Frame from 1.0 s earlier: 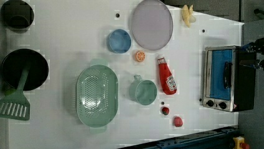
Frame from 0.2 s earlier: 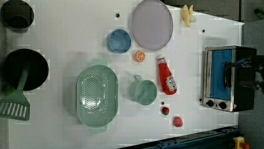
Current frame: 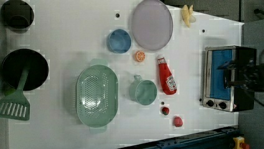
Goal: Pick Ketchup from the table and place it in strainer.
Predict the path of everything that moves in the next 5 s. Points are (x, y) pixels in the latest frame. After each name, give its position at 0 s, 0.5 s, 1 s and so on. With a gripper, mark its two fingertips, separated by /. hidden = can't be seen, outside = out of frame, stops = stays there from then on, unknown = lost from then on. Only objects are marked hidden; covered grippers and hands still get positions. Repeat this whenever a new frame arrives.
red ketchup bottle: (167, 76) (167, 76) (167, 76) (167, 76) (166, 75) (169, 75) (184, 72) (189, 67) (156, 77) (112, 92) (96, 96)
black robot gripper: (217, 68)/(228, 84) (188, 82)/(203, 85) (178, 80)/(194, 81) (166, 80)/(182, 81) (162, 82)/(176, 82) (163, 83)/(175, 83) (178, 81)/(191, 81) (182, 79)/(196, 80) (147, 89)/(163, 91) (102, 103)/(119, 104) (88, 102)/(106, 103)

